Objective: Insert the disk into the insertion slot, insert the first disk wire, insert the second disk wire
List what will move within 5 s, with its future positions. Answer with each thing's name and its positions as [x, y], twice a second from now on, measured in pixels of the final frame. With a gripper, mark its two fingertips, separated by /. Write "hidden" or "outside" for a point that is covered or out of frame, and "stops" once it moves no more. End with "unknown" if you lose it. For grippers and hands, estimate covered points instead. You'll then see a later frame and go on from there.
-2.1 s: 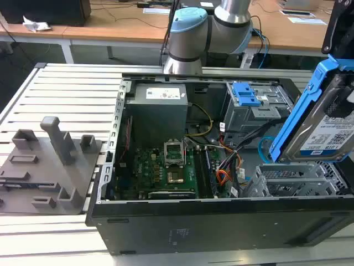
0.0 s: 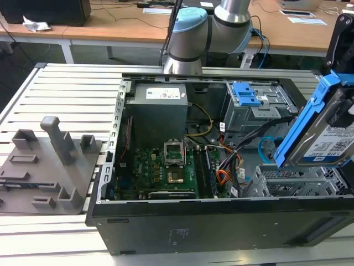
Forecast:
hard disk in blue caddy: [334, 122] [332, 126] [328, 130] [325, 133] [321, 134] [318, 137] [316, 141] [313, 145] [311, 147] [307, 152] [304, 155]
gripper: [323, 108]/[334, 122] [319, 114]/[329, 128] [316, 118]/[326, 132] [314, 117]/[324, 131] [309, 119]/[319, 133] [305, 126]/[313, 139] [302, 129]/[310, 143] [299, 133]/[307, 146] [297, 136]/[305, 149] [294, 140]/[302, 154] [291, 145]/[298, 158]

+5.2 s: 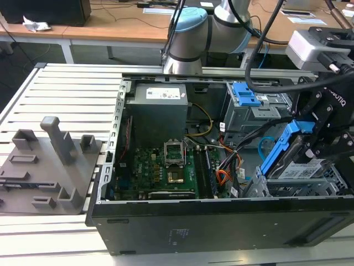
hard disk in blue caddy: [303, 157] [295, 168] [286, 179] [283, 183] stops
gripper: [290, 147]/[297, 160] [289, 148]/[295, 162] [287, 145]/[297, 165] [290, 152]/[293, 159] [292, 155]/[292, 155] [291, 155]/[292, 156] [296, 154]/[296, 155] [295, 156]/[296, 157] [292, 161]/[292, 161] [289, 165]/[290, 165] [289, 166]/[289, 167]

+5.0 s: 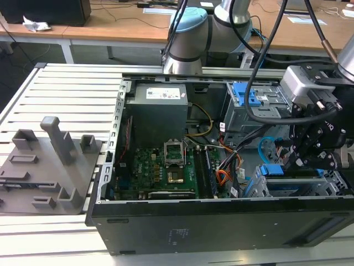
gripper: [289, 166]/[289, 167] [289, 166]/[289, 167] [289, 166]/[289, 167] [297, 166]/[298, 167] [302, 166]/[302, 166] [308, 159]/[308, 159] [308, 159]/[308, 159] [305, 154]/[311, 164] [302, 148]/[307, 158] [299, 143]/[304, 152] [297, 143]/[302, 152]

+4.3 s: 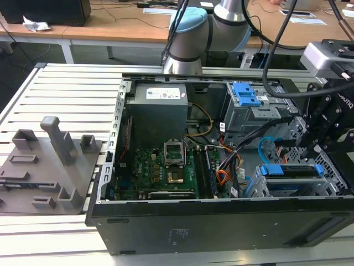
disk power wire with black connector: [286, 144] [286, 144] [286, 144] [286, 144] [286, 144] [286, 144] [286, 145] [287, 146] [292, 149] [296, 154] [300, 160]
gripper: [300, 145]/[305, 155] [297, 142]/[302, 151] [295, 140]/[299, 149] [289, 136]/[294, 144] [286, 138]/[290, 146] [285, 139]/[289, 148] [286, 142]/[288, 145] [287, 142]/[288, 145] [292, 145]/[293, 148] [295, 152]/[297, 155] [298, 157]/[300, 160]

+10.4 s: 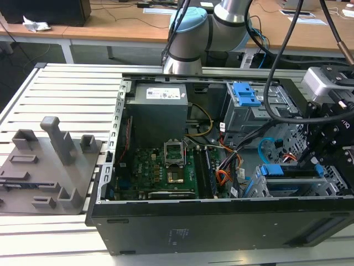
gripper: [301, 162]/[303, 165] [301, 162]/[303, 166] [300, 163]/[302, 166] [299, 161]/[303, 168] [305, 154]/[309, 161] [311, 151]/[311, 151] [307, 151]/[307, 151] [302, 151]/[302, 151] [302, 151]/[302, 151] [301, 151]/[302, 151] [299, 146]/[304, 156]

